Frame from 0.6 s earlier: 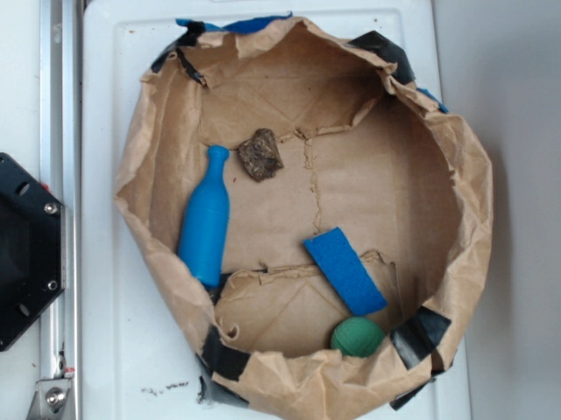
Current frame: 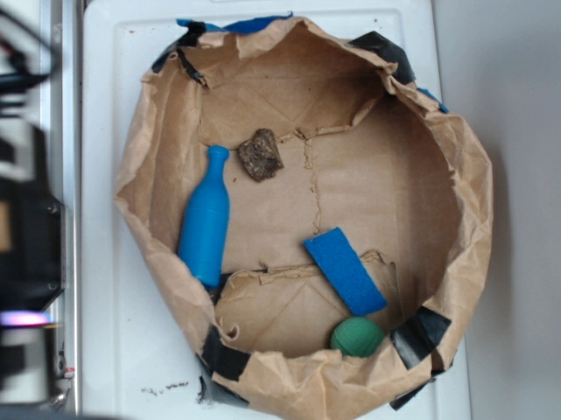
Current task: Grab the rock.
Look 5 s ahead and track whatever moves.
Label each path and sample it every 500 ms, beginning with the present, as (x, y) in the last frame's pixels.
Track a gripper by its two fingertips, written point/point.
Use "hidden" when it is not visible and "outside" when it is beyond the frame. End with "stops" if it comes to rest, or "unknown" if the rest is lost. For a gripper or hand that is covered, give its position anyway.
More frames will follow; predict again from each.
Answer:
black robot gripper: outside outside (282, 191)/(302, 138) (278, 191)/(298, 137) (263, 188)/(282, 133) (249, 184)/(267, 128) (245, 181)/(262, 125) (245, 178)/(260, 123) (251, 172)/(259, 114) (257, 163)/(260, 105) (258, 155)/(257, 99)

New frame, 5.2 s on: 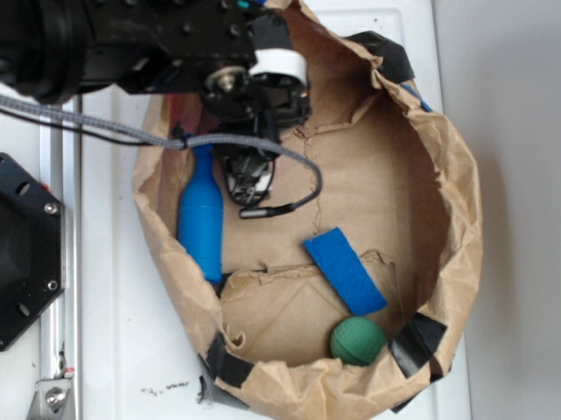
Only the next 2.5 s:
black robot gripper: (251, 155)/(252, 101) (240, 159)/(245, 110) (245, 163)/(250, 128) (253, 161)/(256, 126) (261, 159)/(262, 123) (268, 158)/(269, 121)

